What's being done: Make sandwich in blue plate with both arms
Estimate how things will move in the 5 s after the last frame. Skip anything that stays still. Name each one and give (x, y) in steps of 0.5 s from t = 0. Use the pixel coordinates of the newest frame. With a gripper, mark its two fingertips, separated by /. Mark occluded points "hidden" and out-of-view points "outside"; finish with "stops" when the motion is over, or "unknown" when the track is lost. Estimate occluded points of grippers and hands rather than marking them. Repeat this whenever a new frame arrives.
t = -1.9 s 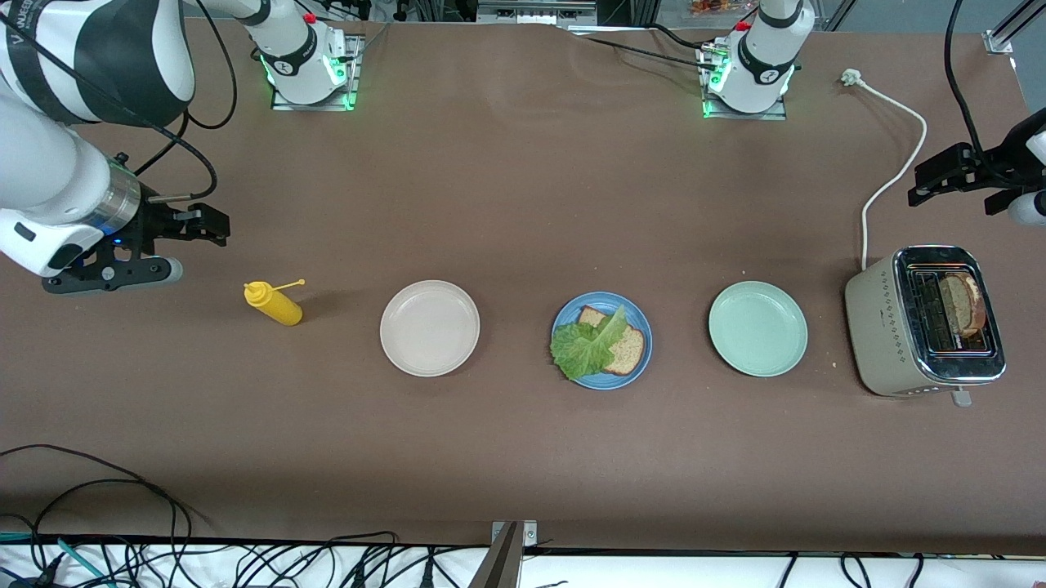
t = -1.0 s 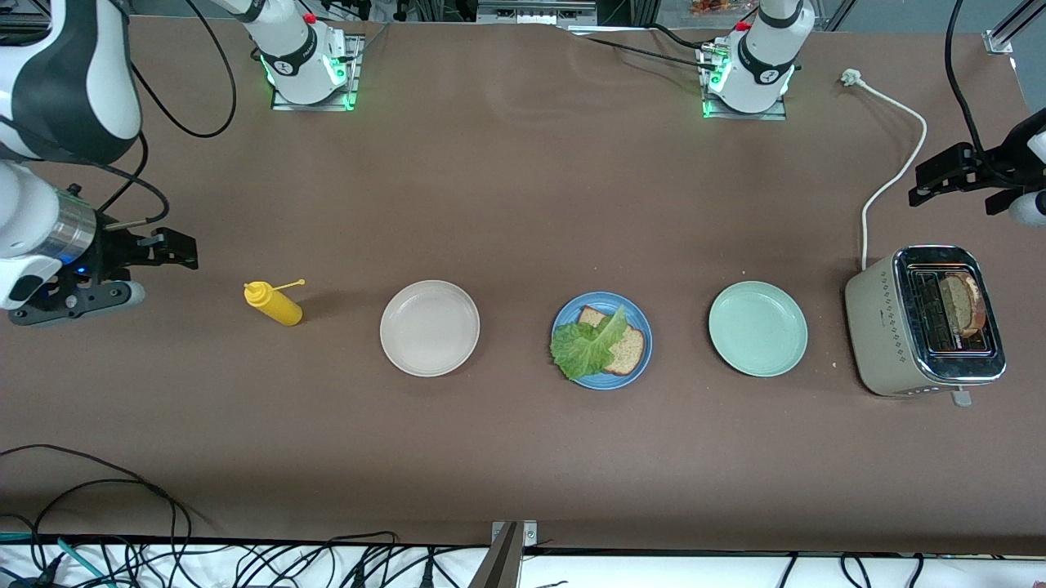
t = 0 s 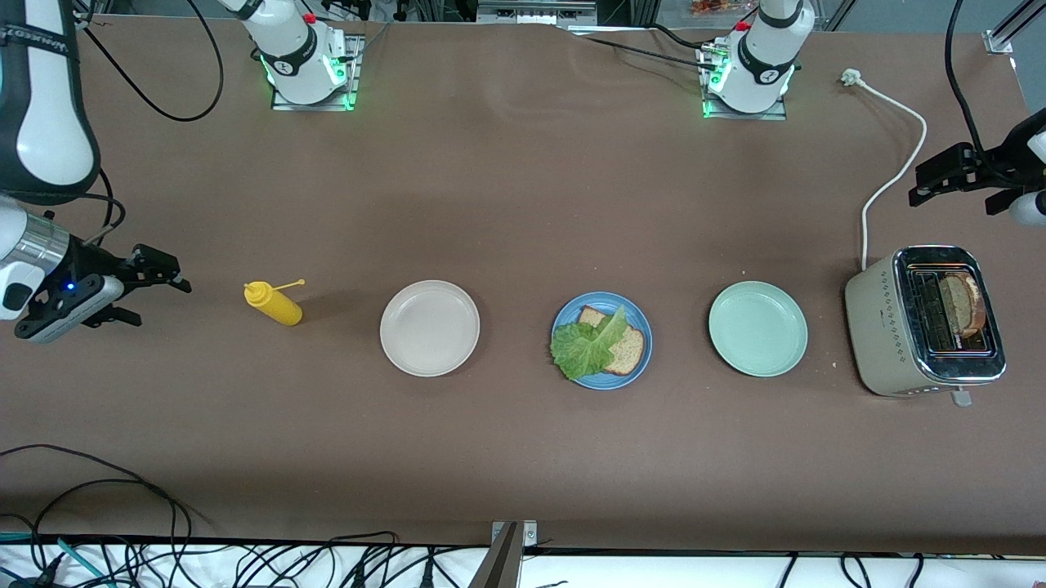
yellow squeeze bottle: (275, 304) (275, 304) (275, 304) (275, 304) (275, 304) (275, 304) (275, 304) (275, 304) (271, 307) (229, 329) (234, 350)
robot's right gripper: (139, 320)/(185, 290) (166, 327)/(199, 288) (188, 328)/(210, 284) (212, 319)/(225, 274) (241, 319)/(249, 275) (247, 320)/(256, 276) (263, 323)/(271, 280) (275, 326)/(282, 285) (283, 316)/(285, 303) (243, 341)/(246, 326) (242, 362)/(247, 344)

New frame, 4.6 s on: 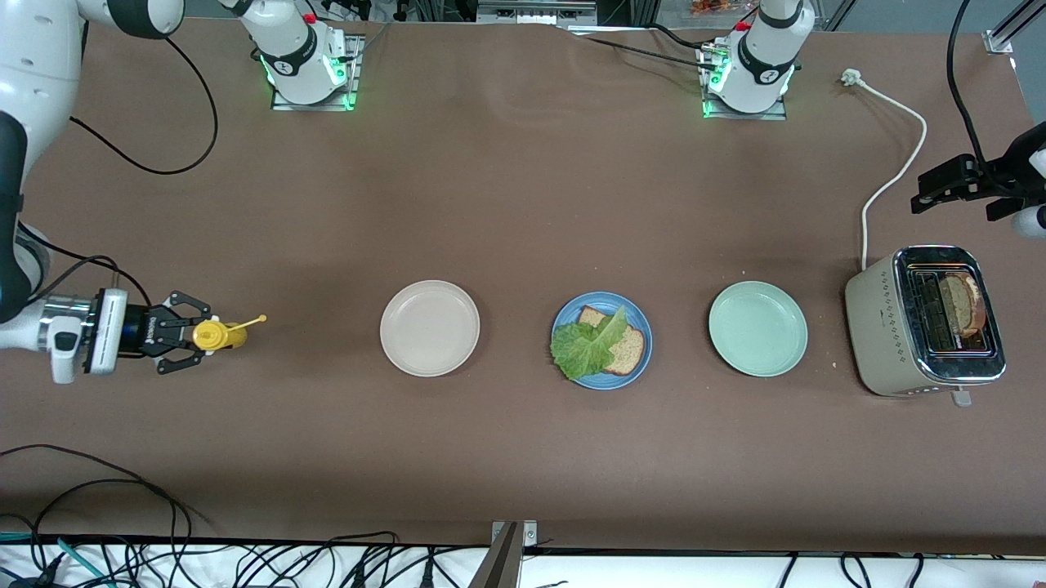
yellow squeeze bottle: (219, 335) (243, 351) (327, 334) (410, 316) (474, 292) (492, 288) (506, 291) (515, 297) (519, 305) stops
robot's left gripper: (916, 206)/(985, 213) (916, 206)/(985, 213) (923, 208)/(992, 214) (929, 213)/(997, 218) (929, 214)/(996, 218) (931, 216)/(998, 220) (931, 217)/(998, 220) (930, 218)/(997, 221) (932, 221)/(999, 225) stops
robot's right gripper: (235, 345)/(237, 329) (251, 365)/(258, 346) (326, 354)/(339, 336) (401, 332)/(415, 318) (473, 309)/(484, 297) (484, 308)/(490, 297) (503, 305)/(507, 296) (514, 308)/(517, 301) (516, 320)/(517, 318) stops

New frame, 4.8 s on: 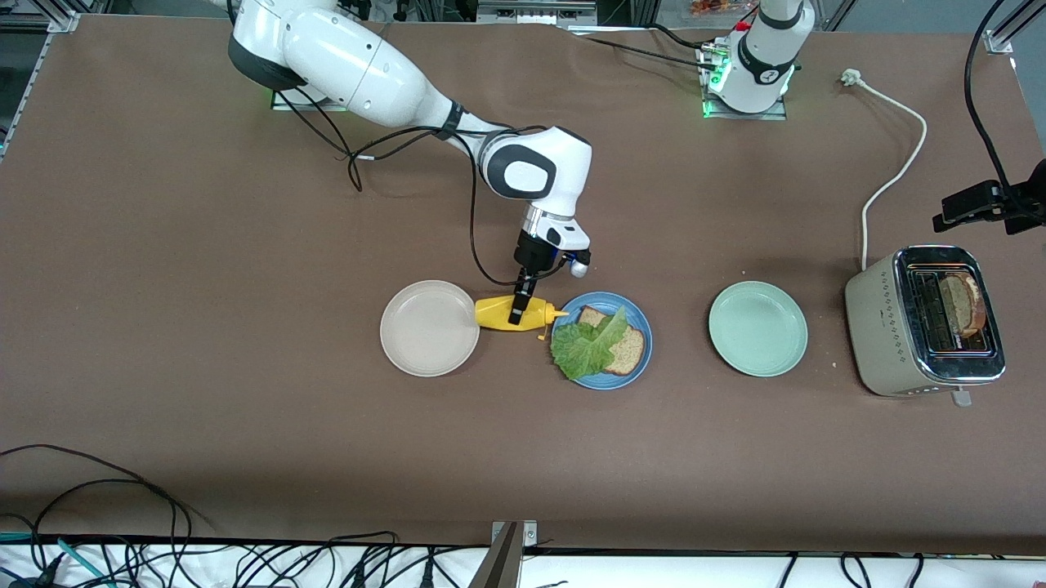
yellow squeeze bottle: (517, 314) (518, 311) (504, 303) (447, 299) (389, 294) (329, 299) (272, 304) (265, 307) (264, 311) (276, 312) (286, 312)
robot's left gripper: (937, 224)/(1004, 227) (937, 225)/(1004, 228) (937, 226)/(1004, 228) (938, 226)/(1005, 228) (961, 225)/(1034, 225) (984, 244)/outside (966, 279)/(1027, 279) (948, 286)/(1004, 286) (948, 286)/(994, 285) (953, 285)/(981, 284) (964, 286)/(971, 286)
robot's right gripper: (513, 324)/(514, 323) (516, 321)/(516, 320) (507, 315)/(507, 313) (460, 307)/(462, 304) (391, 301)/(393, 298) (323, 303)/(326, 299) (280, 313)/(281, 308) (271, 313)/(272, 309) (277, 315)/(277, 311) (290, 313)/(291, 309) (298, 314)/(298, 311)

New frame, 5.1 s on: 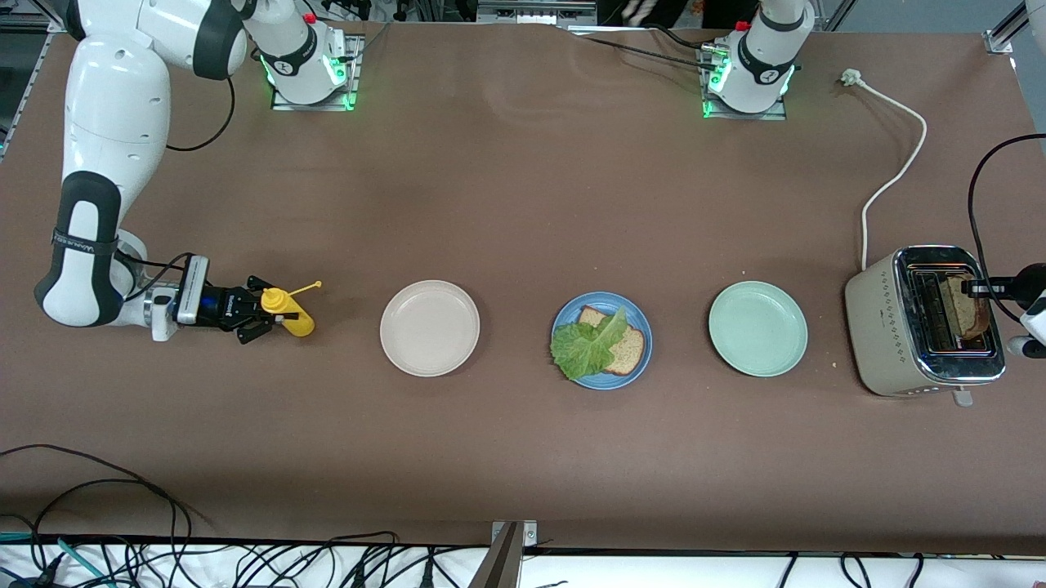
slice of brown bread: (954, 309) (974, 310) (991, 302) (945, 302) (891, 300) (816, 300) (715, 300) (633, 318) (602, 340) (596, 345) (594, 347)
robot's left gripper: (965, 287)/(972, 287) (988, 285)/(993, 286) (1010, 266)/(1015, 266) (966, 264)/(971, 265) (917, 262)/(922, 263) (846, 267)/(850, 269) (734, 266)/(737, 268) (647, 293)/(650, 293) (620, 318)/(622, 318) (612, 321)/(614, 321) (611, 323)/(613, 323)
robot's right gripper: (298, 314)/(299, 311) (297, 315)/(298, 310) (293, 324)/(297, 299) (275, 332)/(282, 290) (243, 327)/(252, 284) (189, 325)/(196, 276) (128, 327)/(138, 271) (124, 314)/(139, 260) (221, 331)/(230, 283) (267, 338)/(275, 295) (243, 285)/(272, 250)

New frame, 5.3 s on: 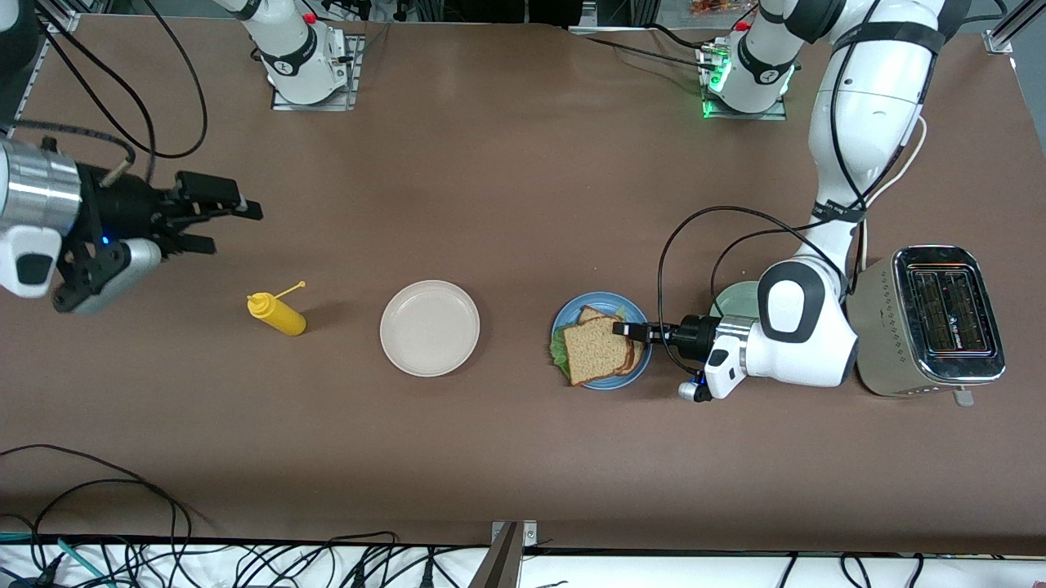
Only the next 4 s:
robot's left gripper: (613, 326)/(620, 326) (623, 330)/(642, 332) (627, 327)/(645, 330) (668, 333)/(693, 340) (716, 319)/(750, 326) (750, 306)/(790, 317) (825, 255)/(882, 277) (903, 200)/(975, 221) (894, 205)/(966, 218)
robot's right gripper: (218, 247)/(261, 215) (144, 212)/(205, 192) (130, 229)/(196, 214) (152, 232)/(214, 220) (151, 222)/(212, 217) (113, 221)/(178, 219) (62, 214)/(132, 212) (74, 216)/(145, 213) (79, 213)/(148, 213)

